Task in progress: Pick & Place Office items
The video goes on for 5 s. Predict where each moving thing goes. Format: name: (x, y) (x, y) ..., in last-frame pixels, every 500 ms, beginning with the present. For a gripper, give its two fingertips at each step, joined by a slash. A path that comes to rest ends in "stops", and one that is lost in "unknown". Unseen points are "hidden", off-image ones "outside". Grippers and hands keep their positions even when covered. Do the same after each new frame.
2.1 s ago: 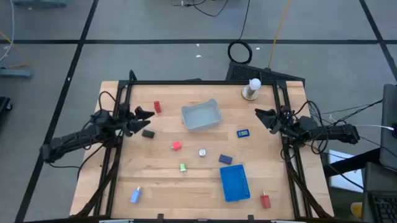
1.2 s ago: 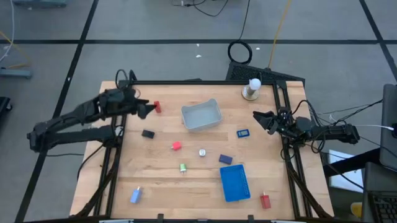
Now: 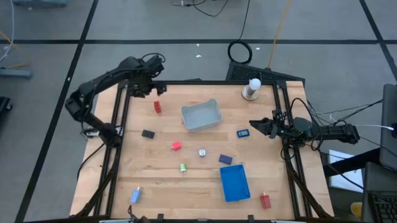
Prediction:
dark red charger block: (158, 107) (158, 107) (158, 107) (158, 107) (158, 107) (158, 107) (158, 107) (161, 106) (168, 90) (181, 89) (191, 97)
robot's left gripper: (145, 98)/(159, 97) (146, 99)/(160, 99) (147, 103)/(160, 103) (148, 109)/(161, 108) (152, 110)/(164, 108) (153, 109)/(163, 108) (156, 110)/(160, 109) (159, 110)/(163, 109) (168, 92)/(171, 91) (181, 89)/(183, 89) (192, 99)/(194, 99)

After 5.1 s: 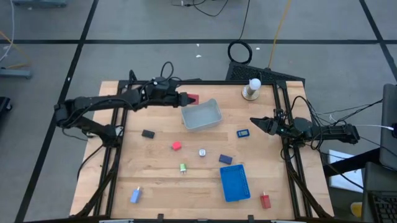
dark red charger block: (193, 99) (191, 104) (189, 109) (188, 113) (189, 116) (194, 117) (199, 117) (203, 118) stops
robot's left gripper: (193, 100)/(196, 100) (194, 105)/(197, 105) (194, 112)/(197, 112) (187, 112)/(191, 112) (186, 112)/(194, 112) (202, 103)/(209, 104) (208, 98)/(212, 100) (211, 102)/(212, 104) (212, 104)/(208, 108) (212, 116)/(205, 124) (200, 101)/(202, 110)
robot's right gripper: (250, 121)/(250, 120) (250, 121)/(250, 120) (250, 122)/(249, 120) (250, 122)/(249, 120) (250, 122)/(249, 120) (250, 121)/(250, 119) (253, 114)/(252, 114) (261, 106)/(259, 105) (265, 104)/(261, 104) (259, 107)/(256, 106) (253, 109)/(252, 110)

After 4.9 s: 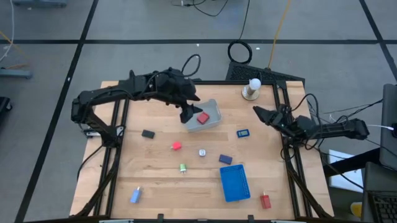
robot's left gripper: (200, 100)/(203, 110) (195, 95)/(199, 104) (183, 104)/(187, 113) (171, 116)/(176, 128) (173, 131)/(177, 142) (174, 141)/(179, 151) (175, 136)/(180, 146) (176, 136)/(181, 145) (176, 133)/(182, 142) (176, 132)/(181, 142) (171, 137)/(177, 147)

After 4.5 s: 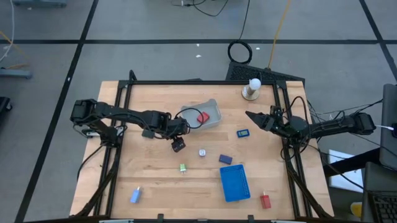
pink charger plug: hidden hidden hidden (178, 146) (181, 147) (181, 144) (188, 119) (186, 107) hidden hidden (192, 122)
robot's left gripper: (176, 132)/(181, 142) (171, 137)/(177, 147) (171, 141)/(177, 150) (173, 141)/(178, 150) (175, 144)/(179, 150) (181, 145)/(183, 150) (191, 118)/(194, 123) (185, 106)/(188, 110) (192, 115)/(195, 118) (191, 112)/(199, 120) (199, 119)/(206, 125)

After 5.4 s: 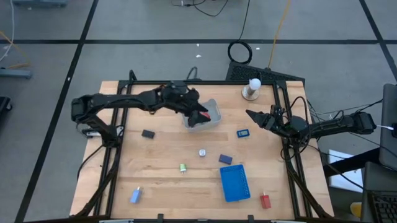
robot's left gripper: (209, 111)/(211, 120) (204, 98)/(201, 109) (199, 119)/(197, 129) (189, 117)/(190, 130) (186, 118)/(186, 130) (188, 108)/(190, 119) (194, 100)/(195, 111) (188, 121)/(188, 132) (199, 137)/(198, 147) (205, 135)/(205, 145) (206, 132)/(206, 143)
robot's right gripper: (249, 110)/(247, 109) (251, 113)/(247, 111) (240, 124)/(235, 119) (231, 132)/(230, 128) (225, 129)/(224, 125) (217, 124)/(215, 117) (218, 126)/(216, 120) (216, 115)/(216, 109) (216, 111)/(217, 105) stops

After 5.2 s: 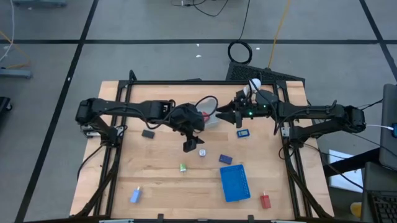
robot's left gripper: (204, 131)/(204, 142) (200, 140)/(201, 151) (199, 143)/(201, 156) (200, 140)/(203, 152) (202, 142)/(205, 155) (204, 146)/(207, 159) (203, 149)/(205, 161) (202, 150)/(204, 162) (202, 153)/(203, 158) (201, 143)/(202, 148) (199, 117)/(201, 122)
robot's right gripper: (216, 113)/(217, 108) (218, 107)/(220, 103) (219, 101)/(222, 97) (219, 101)/(221, 97) (219, 101)/(221, 97) (219, 100)/(221, 96) (219, 98)/(221, 94) stops

